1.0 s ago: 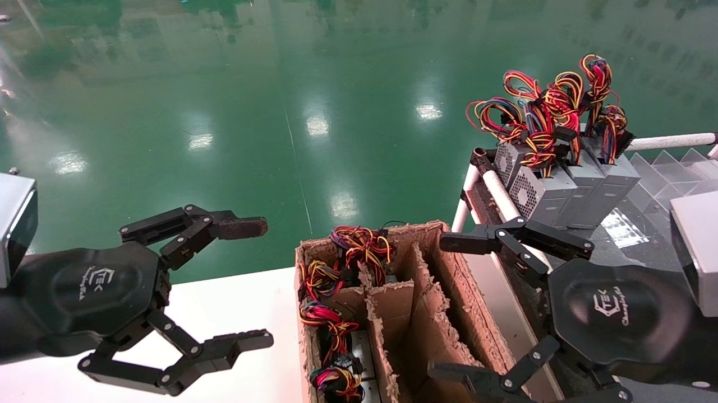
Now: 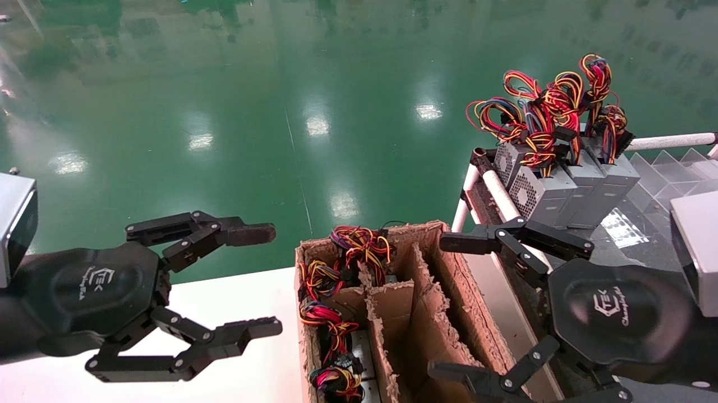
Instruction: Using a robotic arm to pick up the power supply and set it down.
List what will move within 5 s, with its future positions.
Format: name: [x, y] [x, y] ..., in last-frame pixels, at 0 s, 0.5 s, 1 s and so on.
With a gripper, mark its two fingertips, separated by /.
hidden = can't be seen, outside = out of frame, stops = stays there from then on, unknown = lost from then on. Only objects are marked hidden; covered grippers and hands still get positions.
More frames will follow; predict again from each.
grey power supply with coloured cables: [343, 386] [343, 386] [343, 386] [343, 386] [343, 386] [343, 386] [343, 386] [343, 386] [345, 383] [354, 368] [381, 320]
robot's left gripper: [273, 329]/[273, 228] [285, 305]/[284, 244] [290, 282]/[290, 263] [291, 277]/[290, 267] [289, 290]/[288, 255] [280, 318]/[278, 235] [269, 335]/[269, 225] stops
robot's right gripper: [433, 367]/[439, 265] [433, 367]/[439, 265] [433, 367]/[439, 265] [433, 367]/[439, 265] [436, 361]/[445, 276] outside/[391, 343] outside/[353, 355] outside/[337, 360] [322, 391]/[326, 371] [327, 356]/[329, 344] [388, 253]/[391, 242]

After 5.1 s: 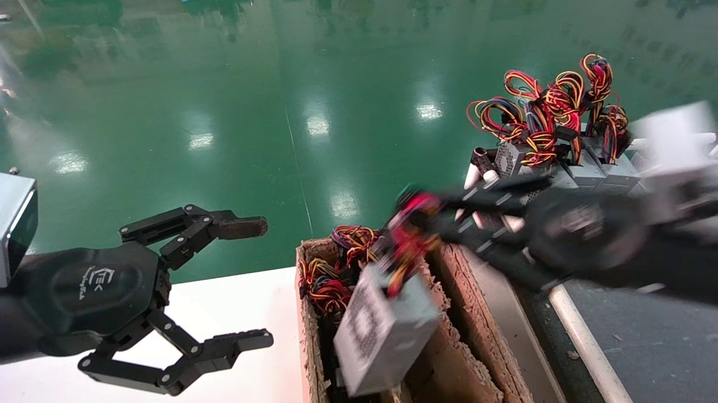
grey power supply with coloured cables: [389, 307] [544, 230] [603, 222] [577, 220] [567, 215] [570, 221] [569, 223] [563, 223] stops
robot's right gripper: [415, 227]/[418, 215] [580, 142]/[585, 133] [629, 150]/[634, 142] [586, 148]/[591, 142] [573, 143]/[578, 137] [574, 155]/[583, 145] [573, 159]/[593, 134] [604, 106]/[642, 66] [598, 103]/[638, 56] [553, 145]/[584, 92] [500, 212]/[520, 150]

